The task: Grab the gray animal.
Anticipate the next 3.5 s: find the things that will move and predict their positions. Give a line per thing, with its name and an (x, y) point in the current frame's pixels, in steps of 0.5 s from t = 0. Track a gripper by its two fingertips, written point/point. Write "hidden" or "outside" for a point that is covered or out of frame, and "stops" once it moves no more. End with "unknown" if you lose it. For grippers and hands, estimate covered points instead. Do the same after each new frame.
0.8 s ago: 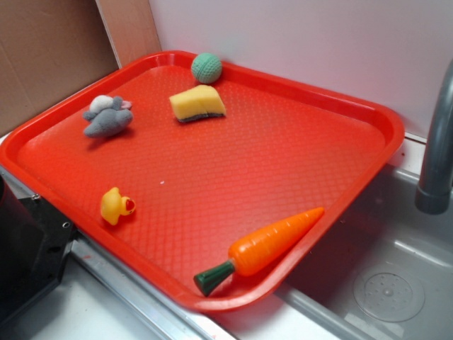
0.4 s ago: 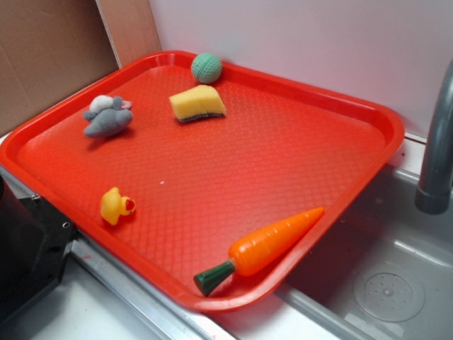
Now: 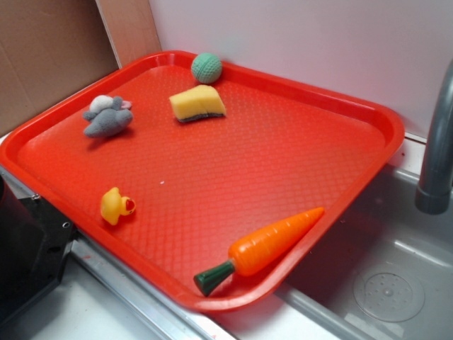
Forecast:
gray plush animal: (108, 117) (108, 117) (108, 117) (108, 117) (115, 117) (121, 114) (116, 76) (94, 28)
robot's right gripper: outside (17, 2)/outside (57, 49)/(115, 36) (85, 86)/(135, 74) (99, 112)/(145, 104) (106, 118)/(138, 111) (111, 84)/(143, 80) (121, 37)/(152, 38)

